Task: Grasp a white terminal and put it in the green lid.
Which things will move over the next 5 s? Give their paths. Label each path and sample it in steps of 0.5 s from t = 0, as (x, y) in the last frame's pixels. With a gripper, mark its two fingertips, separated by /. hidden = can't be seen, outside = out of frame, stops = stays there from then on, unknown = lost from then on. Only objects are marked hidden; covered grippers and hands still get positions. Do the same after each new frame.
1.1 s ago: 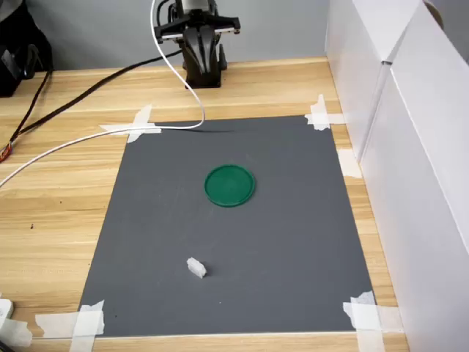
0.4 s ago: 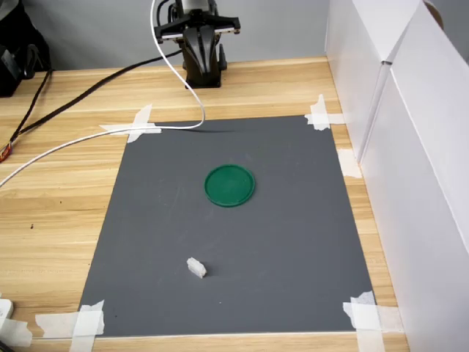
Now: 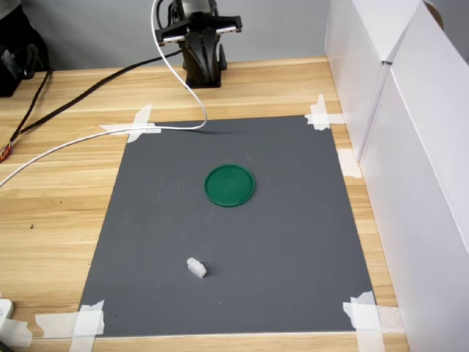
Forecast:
gripper: (212, 82)/(212, 82) (194, 97)/(194, 97) (190, 131)/(190, 131) (172, 152)/(165, 154) (186, 176)/(143, 195) (188, 191)/(142, 217) (202, 217)/(163, 250) (211, 234)/(177, 269) (215, 239)/(185, 275) (215, 248)/(186, 283) (207, 257)/(189, 279)

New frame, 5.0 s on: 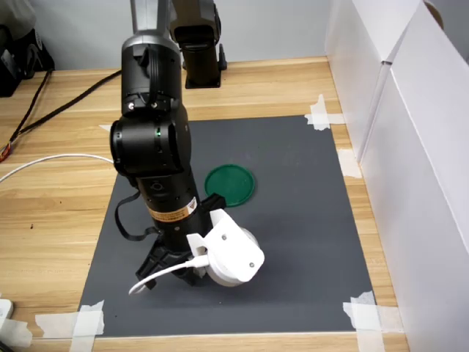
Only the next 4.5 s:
white terminal: (196, 268) (205, 232) (213, 197) (221, 162) (222, 168) (222, 174) (223, 180) stops
gripper: (207, 257)/(189, 279) (196, 261)/(191, 266) (225, 179)/(221, 184) (222, 161)/(219, 165) (224, 171)/(221, 175) (230, 171)/(222, 185) (239, 160)/(222, 182) (222, 100)/(219, 100) (138, 5)/(138, 5) (160, 53)/(160, 53)

